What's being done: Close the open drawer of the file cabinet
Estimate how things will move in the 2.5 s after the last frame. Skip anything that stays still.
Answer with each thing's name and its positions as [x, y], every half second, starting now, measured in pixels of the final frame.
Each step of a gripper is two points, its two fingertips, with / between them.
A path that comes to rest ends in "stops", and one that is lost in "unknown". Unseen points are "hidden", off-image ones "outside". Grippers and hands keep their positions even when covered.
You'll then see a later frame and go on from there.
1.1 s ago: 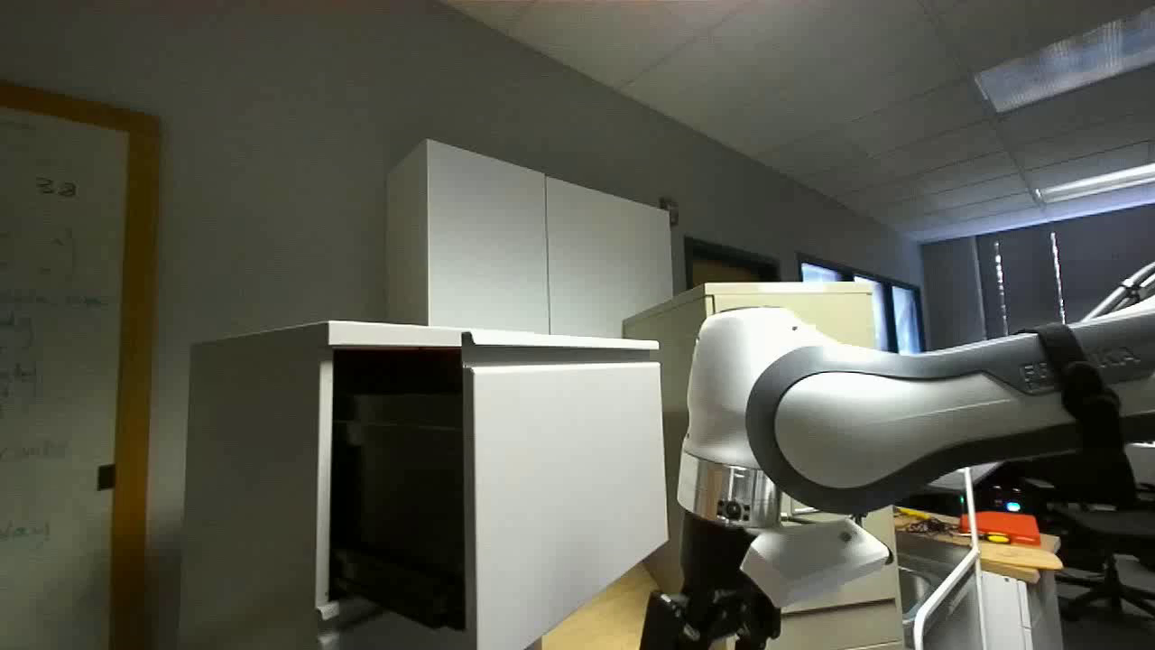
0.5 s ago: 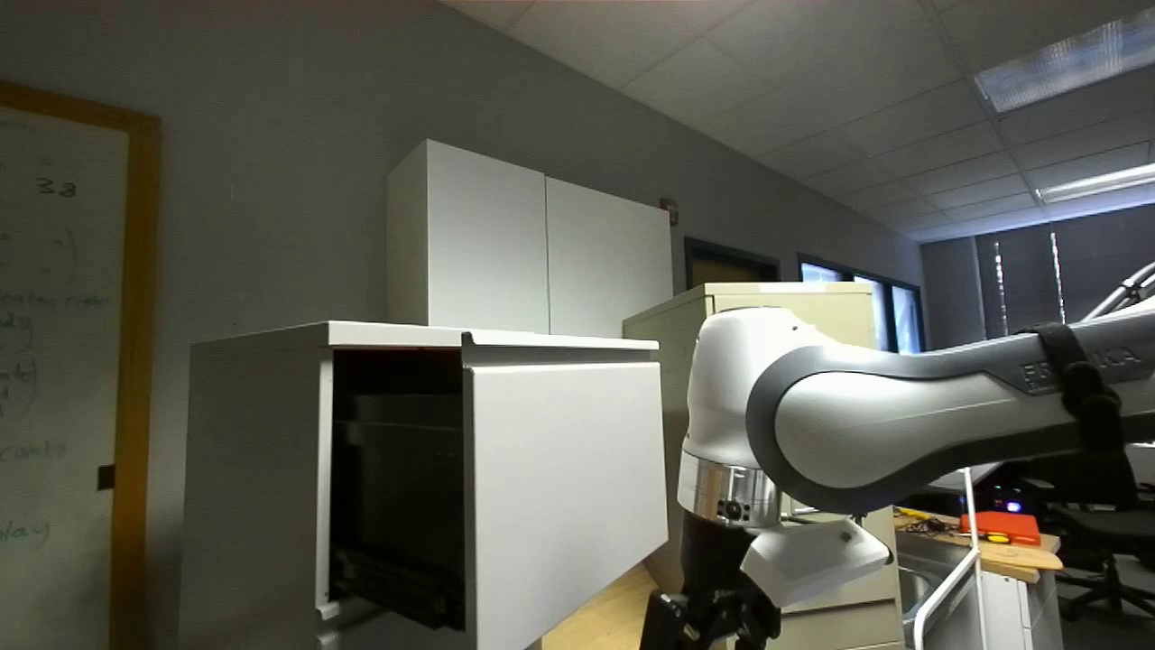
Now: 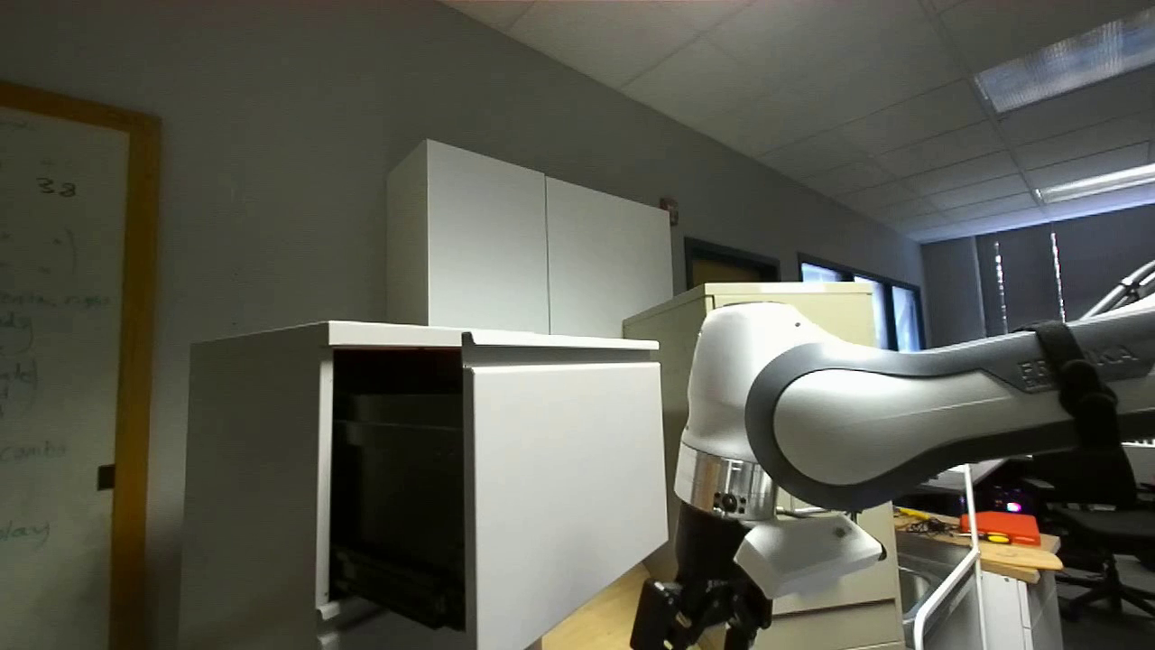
white cabinet drawer: [509, 478] [506, 478] [503, 477] [497, 476] [448, 471] [400, 463]
black robot gripper: [657, 648]/[707, 648] [620, 583]/[656, 583] [583, 516]/[604, 517] [543, 453]/[551, 455] [466, 453]/[473, 455] [391, 450]/[398, 452]

